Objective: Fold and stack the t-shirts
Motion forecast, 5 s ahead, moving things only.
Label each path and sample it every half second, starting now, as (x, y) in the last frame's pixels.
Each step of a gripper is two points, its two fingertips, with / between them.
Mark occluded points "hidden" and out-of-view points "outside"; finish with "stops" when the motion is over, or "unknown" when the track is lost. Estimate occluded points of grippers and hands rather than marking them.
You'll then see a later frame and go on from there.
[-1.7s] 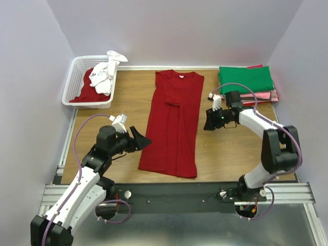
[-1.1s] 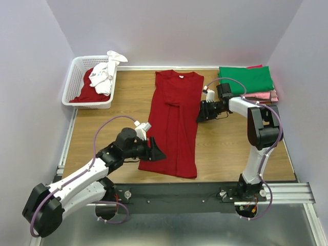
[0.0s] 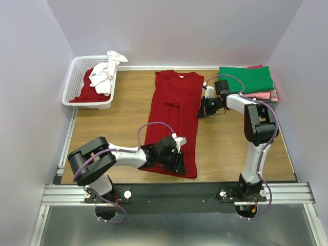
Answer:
robot's left gripper: (183, 172)/(186, 173) (185, 172)/(188, 173) (187, 149)/(197, 156) (143, 110)/(159, 127) (156, 149)/(154, 163) (159, 161)/(153, 174) (157, 162)/(153, 170) (154, 162)/(153, 165) (155, 162)/(155, 162) (155, 157)/(151, 167) (154, 162)/(152, 165)
robot's right gripper: (198, 117)/(198, 117) (201, 114)/(201, 114) (200, 113)/(208, 110) (206, 134)/(211, 119) (201, 166)/(198, 149) (196, 168)/(192, 151) (196, 167)/(192, 149) (198, 171)/(193, 154) (196, 177)/(190, 160) stops

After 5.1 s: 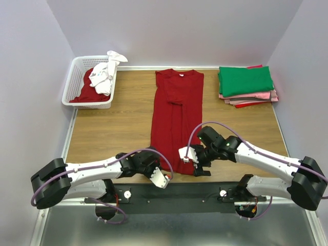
dark red t-shirt: (177, 123) (177, 123) (177, 121) (177, 118) (178, 114) (179, 106) (179, 102) stops
robot's left gripper: (153, 163)/(152, 164) (153, 164)/(153, 164) (153, 162)/(153, 162) (154, 162)/(154, 162) (153, 149)/(153, 149) (157, 115)/(157, 115) (158, 101)/(158, 101) (160, 98)/(160, 98) (148, 73)/(156, 86) (153, 117)/(153, 131) (158, 119)/(156, 128)
robot's right gripper: (195, 175)/(190, 158) (195, 176)/(190, 159) (196, 178)/(192, 165) (191, 166)/(191, 166) (193, 147)/(193, 147) (197, 118)/(197, 118) (194, 105)/(194, 105) (196, 103)/(196, 103) (192, 88)/(204, 78) (192, 135)/(194, 121) (193, 135)/(195, 121)

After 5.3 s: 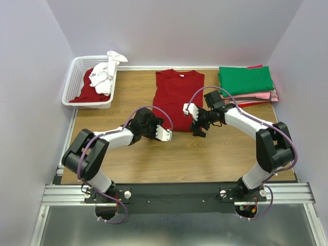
dark red t-shirt: (179, 101) (179, 101) (179, 101) (179, 101) (179, 101) (177, 105) (179, 117) (183, 122) (184, 113) (184, 107) (183, 104)
robot's left gripper: (157, 119)/(156, 130) (157, 122)/(156, 129) (159, 119)/(157, 131) (161, 123)/(159, 135) (159, 127)/(159, 127) (162, 127)/(162, 127) (168, 153)/(168, 153) (167, 139)/(167, 139) (167, 102)/(167, 102) (165, 89)/(165, 89) (166, 88)/(166, 88)
robot's right gripper: (193, 135)/(195, 121) (193, 134)/(196, 120) (194, 134)/(196, 120) (196, 135)/(198, 123) (196, 133)/(198, 124) (196, 129)/(196, 129) (205, 148)/(205, 148) (202, 131)/(202, 131) (205, 103)/(205, 103) (202, 92)/(202, 92) (203, 94)/(203, 94)

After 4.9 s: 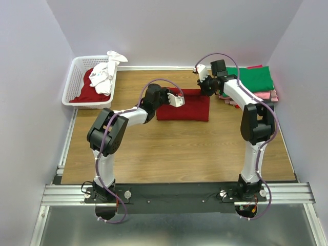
dark red t-shirt: (183, 105) (186, 104) (191, 104) (195, 105) (198, 106) (198, 106) (192, 108) (179, 112) (173, 116) stops
robot's left gripper: (165, 89)/(165, 89) (170, 86)/(170, 86) (177, 85)/(177, 85) (177, 74)/(181, 84) (163, 67)/(176, 75) (162, 102)/(174, 103) (171, 106)/(176, 106) (155, 119)/(155, 119) (143, 116)/(152, 114) (129, 105)/(141, 105) (122, 108)/(135, 108)
robot's right gripper: (202, 94)/(202, 94) (207, 95)/(207, 95) (211, 102)/(211, 102) (220, 107)/(227, 105) (223, 104)/(233, 101) (215, 111)/(223, 108) (215, 111)/(223, 108) (215, 111)/(222, 109) (201, 112)/(206, 111) (190, 109)/(202, 109) (183, 112)/(196, 112)

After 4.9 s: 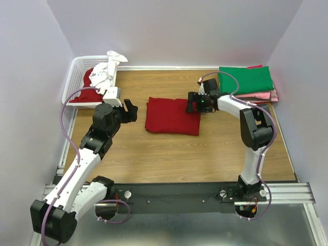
dark red t-shirt: (173, 116) (170, 116) (163, 115) (159, 123) (169, 128) stops
robot's left gripper: (124, 107)/(137, 107) (120, 109)/(133, 109) (120, 109)/(133, 110) (121, 110)/(134, 111) (121, 110)/(134, 111) (122, 110)/(134, 111) (125, 111)/(136, 111) (146, 135)/(151, 134) (147, 137)/(150, 136) (148, 135)/(151, 133) (148, 134)/(151, 133)
robot's right gripper: (186, 111)/(199, 111) (177, 109)/(189, 108) (172, 106)/(181, 105) (173, 112)/(173, 112) (184, 116)/(184, 116) (184, 113)/(190, 113) (176, 114)/(182, 112) (175, 114)/(182, 111) (175, 114)/(182, 111) (174, 114)/(180, 112) (176, 117)/(176, 117)

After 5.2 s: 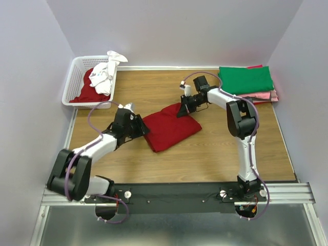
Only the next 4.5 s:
dark red t-shirt: (171, 127) (187, 109) (210, 89) (221, 77) (229, 73) (237, 70) (237, 73) (240, 74) stops
robot's left gripper: (144, 132)/(149, 130) (115, 100)/(130, 101) (110, 107)/(126, 108) stops
robot's right gripper: (178, 117)/(178, 117) (195, 97)/(195, 97) (215, 77)/(215, 77) (227, 65)/(227, 65) (236, 58)/(236, 58) (246, 56)/(246, 56) (249, 60)/(249, 60) (260, 61)/(260, 61) (257, 66)/(273, 60) (250, 69)/(267, 64)

